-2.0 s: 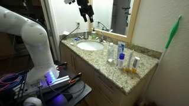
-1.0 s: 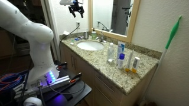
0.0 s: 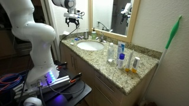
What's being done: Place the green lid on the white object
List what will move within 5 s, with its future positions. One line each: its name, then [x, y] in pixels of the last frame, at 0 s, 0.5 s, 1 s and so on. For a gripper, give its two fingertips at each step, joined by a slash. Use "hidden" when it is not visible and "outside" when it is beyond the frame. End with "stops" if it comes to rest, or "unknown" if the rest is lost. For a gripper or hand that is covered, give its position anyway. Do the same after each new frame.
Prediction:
gripper: [76, 28]/[69, 27] [75, 31]/[68, 30] [74, 34]/[67, 33] [74, 34]/[68, 34] [73, 37]/[67, 38] [74, 38]/[68, 38] [75, 39]/[69, 40] [75, 40]/[70, 40] [75, 41]/[70, 41] [74, 41]/[70, 41] [74, 41]/[72, 41]

